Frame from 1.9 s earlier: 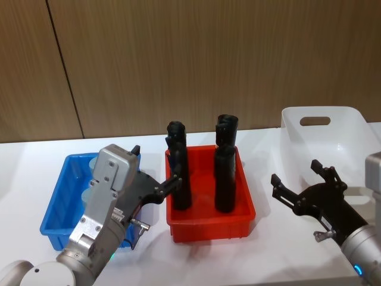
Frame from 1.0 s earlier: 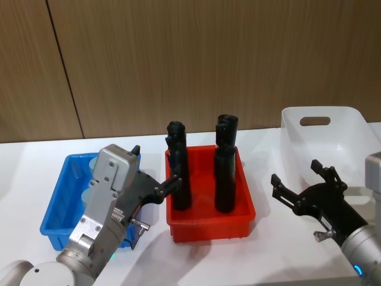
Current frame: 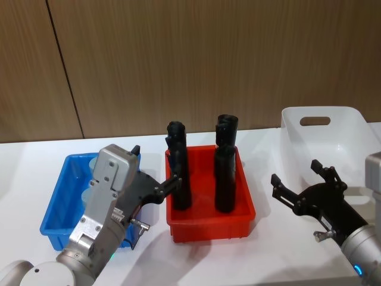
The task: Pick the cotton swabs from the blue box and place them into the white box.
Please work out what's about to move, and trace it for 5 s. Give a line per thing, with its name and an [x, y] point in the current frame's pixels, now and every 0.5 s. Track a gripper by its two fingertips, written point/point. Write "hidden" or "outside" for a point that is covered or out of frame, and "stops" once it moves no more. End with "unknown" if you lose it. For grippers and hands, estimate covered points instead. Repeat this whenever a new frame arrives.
robot's left gripper: [137, 152]/[176, 170] [136, 152]/[175, 170] [128, 149]/[166, 164] [112, 154]/[150, 164] [95, 166]/[133, 170] [82, 176]/[120, 178] [75, 186]/[111, 186] [73, 190]/[108, 190] [73, 192]/[107, 191] [77, 193]/[111, 194] [79, 196]/[113, 197]

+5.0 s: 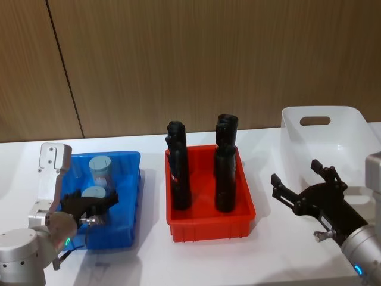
cotton swab jar with blue lid: [96, 207] [96, 200] [96, 193] [105, 168] [124, 148] [150, 142] [180, 143] [204, 144] [215, 144] [219, 144] [220, 144]
robot's left gripper: [79, 196]/[113, 197] [85, 198]/[109, 198] [83, 190]/[106, 191] [91, 155]/[115, 159] [110, 134]/[134, 140] [137, 127]/[160, 134] [170, 127]/[191, 135] [197, 127]/[216, 136] [208, 126]/[226, 136] [211, 126]/[229, 136] [212, 126]/[230, 136]
robot's right gripper: [274, 176]/[312, 162] [274, 176]/[312, 162] [274, 176]/[312, 162] [274, 176]/[312, 162] [274, 176]/[312, 162] [274, 176]/[312, 162] [274, 176]/[312, 162] [274, 176]/[312, 162] [274, 176]/[312, 162] [263, 179]/[298, 164] [243, 181]/[274, 164]

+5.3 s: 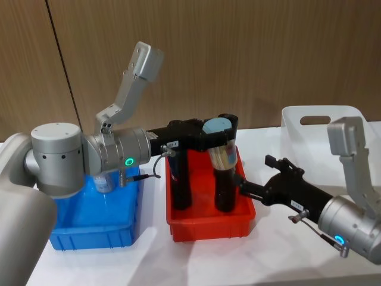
robot's right gripper: [236, 176]/[266, 158] [228, 168]/[257, 149] [219, 161]/[248, 142] [213, 158]/[241, 139] [205, 159]/[233, 140] [202, 160]/[229, 142] [205, 156]/[223, 144] [206, 154]/[224, 142] [205, 153]/[223, 141] [205, 154]/[223, 141] [212, 157]/[230, 146]

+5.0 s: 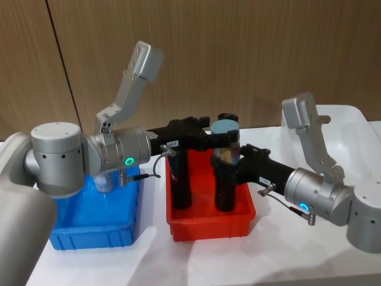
cotton swab jar with blue lid: [226, 146] [245, 148] [276, 140] [308, 133] [317, 179] [323, 188] [323, 188] [323, 188] hidden hidden hidden
robot's left gripper: [208, 124]/[234, 138] [207, 124]/[234, 138] [208, 124]/[234, 138] [207, 124]/[234, 138] [207, 124]/[234, 138] [208, 124]/[234, 138] [206, 125]/[233, 139] [187, 135]/[217, 152] [168, 142]/[201, 160] [151, 148]/[186, 167] [138, 152]/[176, 170]
robot's right gripper: [212, 157]/[230, 146] [230, 157]/[248, 148] [261, 147]/[280, 139] [292, 140]/[312, 133] [312, 145]/[338, 138] [318, 147]/[348, 139] [319, 148]/[349, 139] [308, 155]/[339, 145] [295, 163]/[328, 151] [282, 170]/[318, 157] [274, 176]/[312, 162]

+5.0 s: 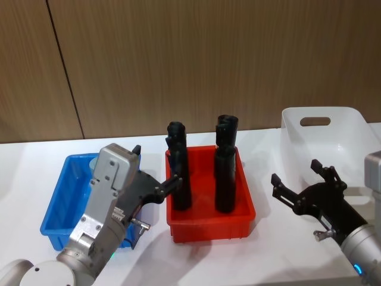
robot's right gripper: [274, 176]/[312, 162] [274, 176]/[312, 162] [274, 176]/[312, 162] [269, 182]/[304, 168] [265, 186]/[296, 170] [263, 182]/[290, 166] [250, 182]/[275, 164] [234, 180]/[257, 161] [226, 174]/[248, 156] [221, 168]/[244, 151] [218, 167]/[241, 150]

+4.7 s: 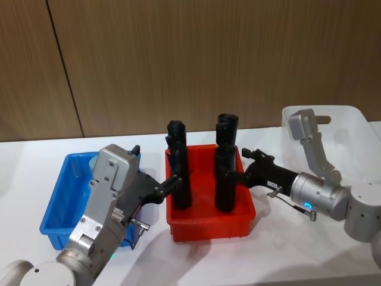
black garbage bag roll: [225, 179] [226, 178] [226, 178] [228, 171] [230, 162] [235, 149] [253, 123] [281, 105] [318, 99] [343, 111] [349, 129]
robot's right gripper: [220, 167]/[242, 150] [218, 166]/[240, 150] [216, 165]/[238, 149] [217, 162]/[233, 150] [220, 155]/[231, 147] [228, 134]/[238, 126] [246, 107]/[257, 99] [275, 87]/[288, 80] [313, 82]/[327, 75] [337, 94]/[351, 89] [341, 108]/[360, 102]

